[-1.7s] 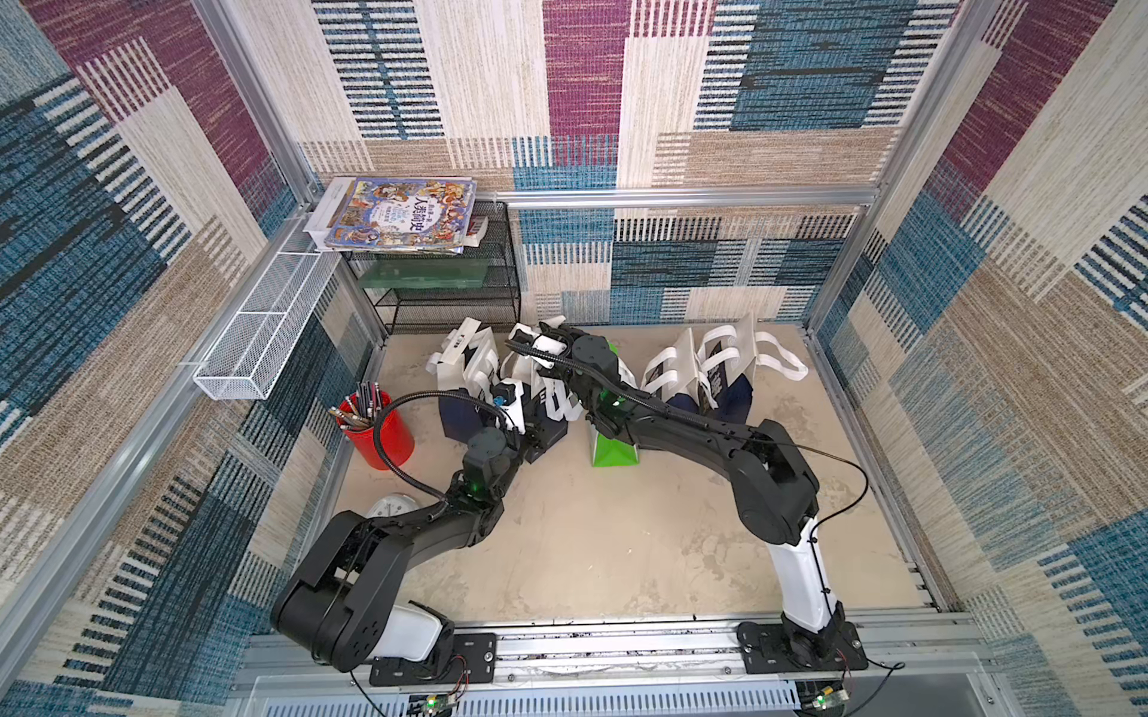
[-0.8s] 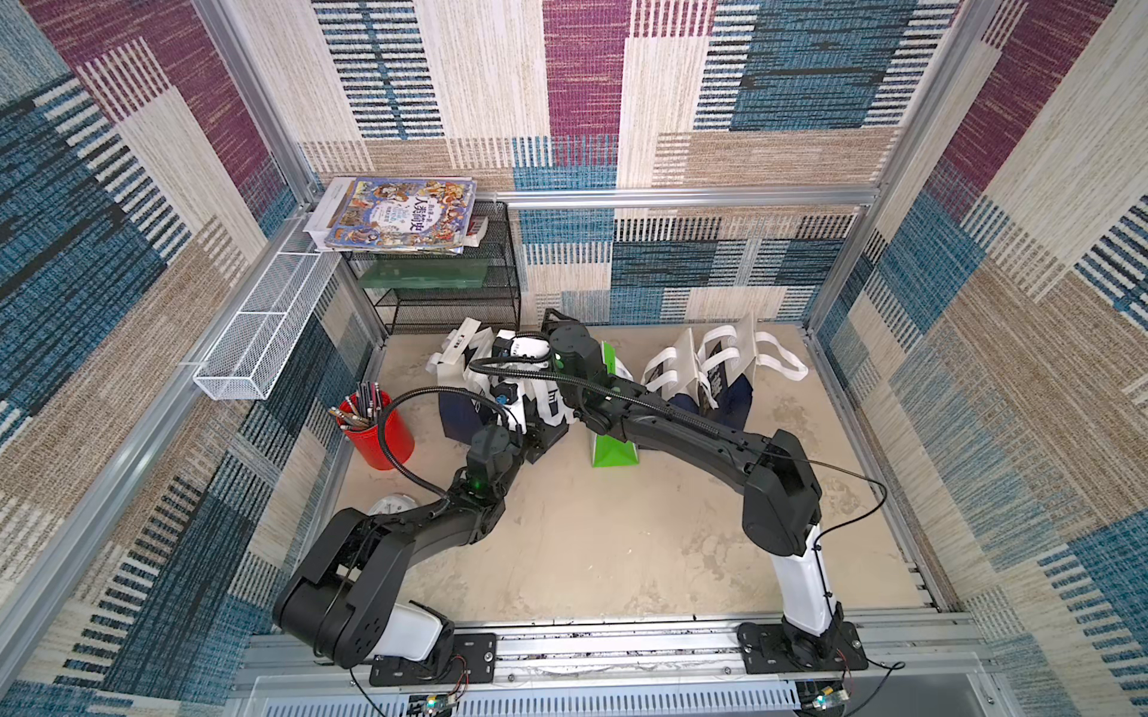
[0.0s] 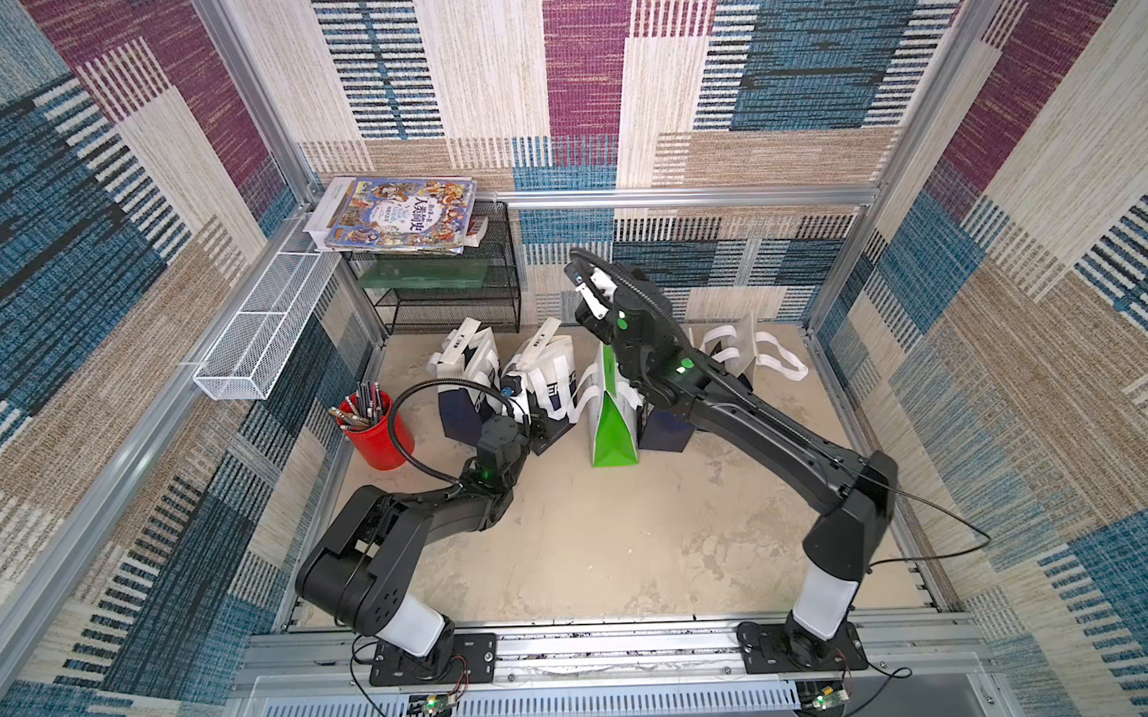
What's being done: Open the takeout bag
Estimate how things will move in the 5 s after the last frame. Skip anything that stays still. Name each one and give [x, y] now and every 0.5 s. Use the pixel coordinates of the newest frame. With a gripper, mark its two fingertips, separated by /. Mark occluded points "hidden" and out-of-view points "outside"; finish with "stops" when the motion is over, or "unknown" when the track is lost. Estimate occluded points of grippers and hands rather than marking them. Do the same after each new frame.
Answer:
robot's left gripper: [537, 393]/[538, 393] [522, 396]/[559, 402] [541, 406]/[568, 417] [587, 451]/[610, 470] [594, 414]/[613, 422] [572, 397]/[592, 404] [570, 419]/[591, 430] [577, 420]/[598, 430] [593, 408]/[604, 412] stops
robot's right gripper: [591, 291]/[627, 265] [653, 314]/[694, 299] [670, 313]/[710, 302] [689, 320]/[730, 308] [684, 324]/[725, 310] [675, 331]/[716, 314] [642, 356]/[678, 331] [614, 354]/[647, 324] [610, 373]/[639, 340] [594, 381]/[617, 347] [586, 386]/[605, 351]

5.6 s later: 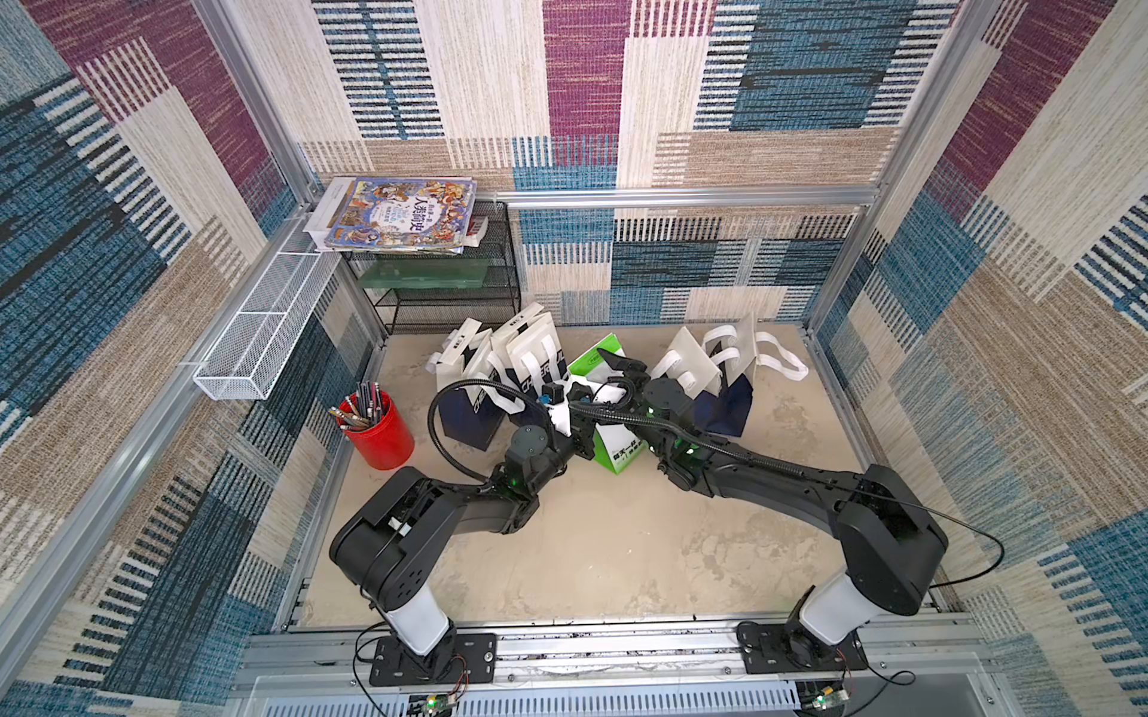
robot's right gripper: [580, 383]/[599, 350] [577, 379]/[594, 349] [576, 365]/[579, 360] [584, 349]/[585, 348] [582, 388]/[600, 360] [575, 388]/[593, 362] [569, 383]/[583, 363] [569, 372]/[570, 370] [585, 365]/[586, 364] [588, 359]/[589, 357] [579, 359]/[579, 357]

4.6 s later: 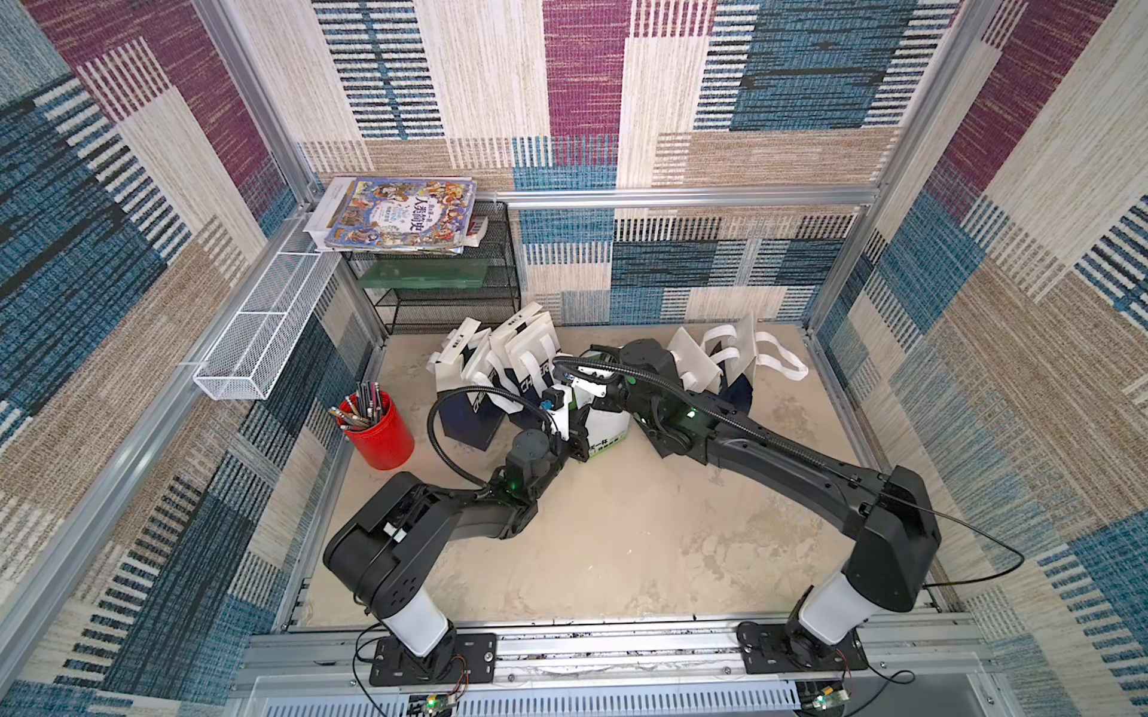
robot's right gripper: [586, 358]/[586, 357] [580, 360]/[581, 358] [581, 373]/[589, 361] [576, 362]/[587, 348] [585, 336]/[587, 335] [598, 378]/[623, 351] [574, 383]/[597, 355] [567, 372]/[582, 353] [571, 359]/[571, 357] [582, 344]/[582, 342] [578, 329]/[590, 304]

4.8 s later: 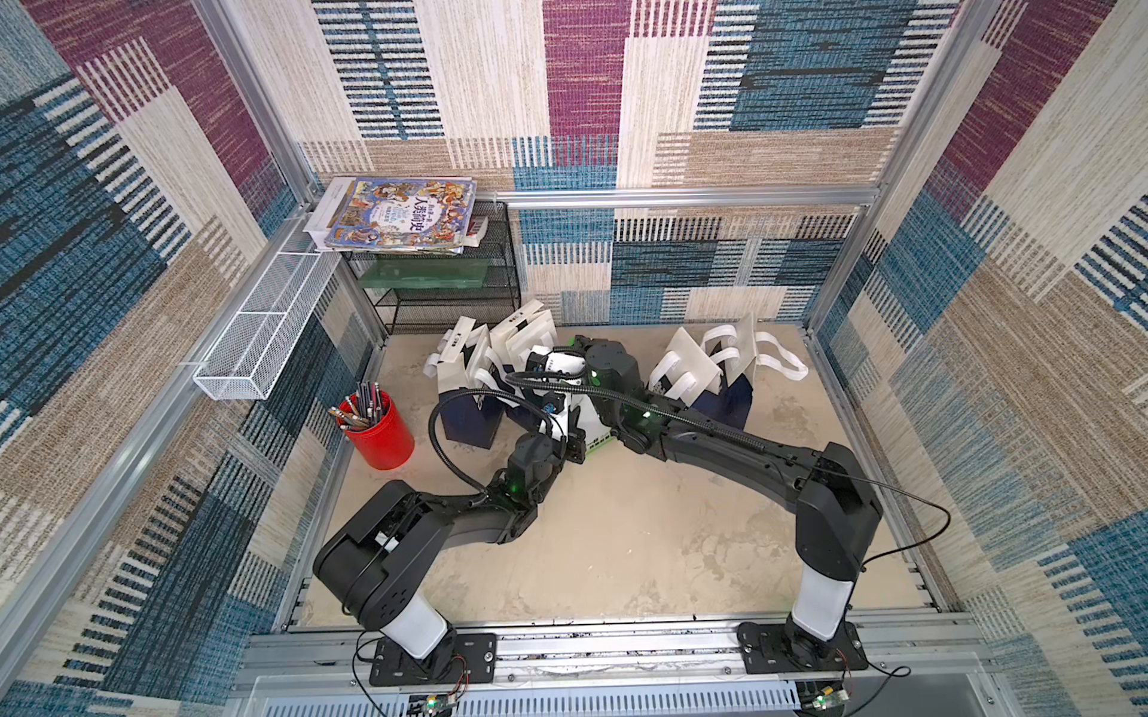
green and white takeout bag: [588, 394] [591, 385] [594, 376] [594, 370] stops
robot's left gripper: [578, 411]/[579, 411] [579, 409]/[580, 409] [582, 385]/[582, 385] [574, 402]/[604, 406] [570, 417]/[604, 430] [640, 422]/[671, 447] [649, 395]/[682, 409] [634, 409]/[666, 425] [646, 422]/[681, 447] [636, 418]/[671, 442] [672, 403]/[715, 424]
robot's right gripper: [580, 336]/[581, 334] [610, 326]/[640, 301] [676, 340]/[715, 328] [702, 343]/[740, 336] [713, 347]/[752, 342] [726, 351]/[767, 347] stops

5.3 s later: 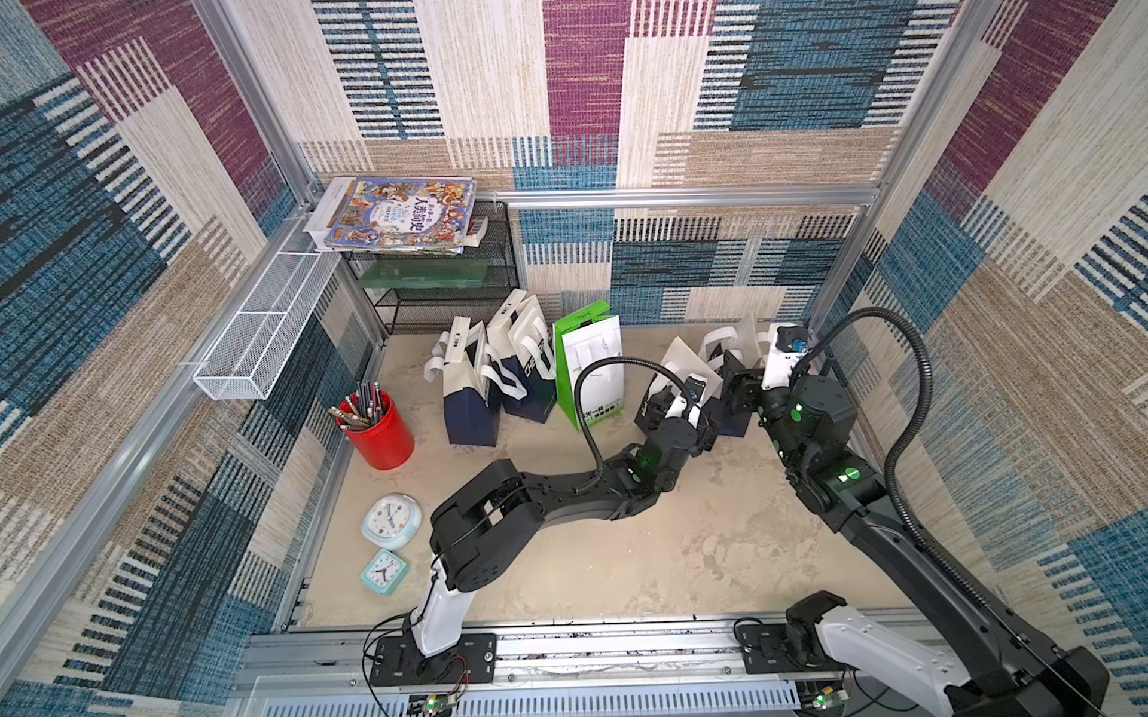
navy and white takeout bag: [678, 394] [660, 384] [647, 376] [652, 378] [655, 380] [657, 380] [652, 380] [642, 386] stops
robot's left gripper: [673, 388]/[713, 404] [627, 390]/[659, 400] [592, 389]/[625, 398] [633, 410]/[665, 427] [649, 402]/[679, 410] [653, 386]/[678, 391] [660, 386]/[664, 387] [643, 401]/[643, 401] [635, 407]/[649, 411] [623, 402]/[639, 406] [634, 398]/[634, 398]
robot's right gripper: [726, 353]/[770, 350] [720, 360]/[762, 357] [714, 356]/[755, 353] [711, 353]/[752, 350] [715, 352]/[757, 350] [715, 356]/[757, 353] [713, 353]/[755, 349] [711, 356]/[751, 351] [701, 360]/[741, 353] [694, 368]/[736, 356] [681, 369]/[722, 352]

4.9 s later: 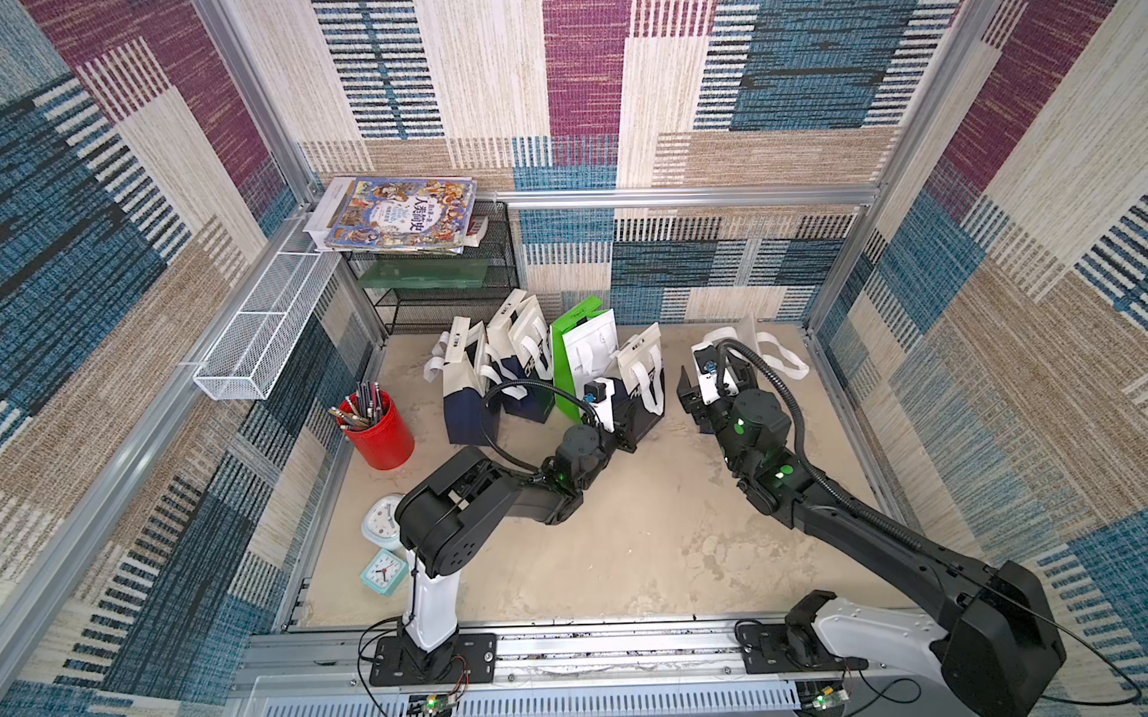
robot's right gripper: [684, 368]/[725, 353] [660, 382]/[697, 355] [622, 374]/[653, 344] stops

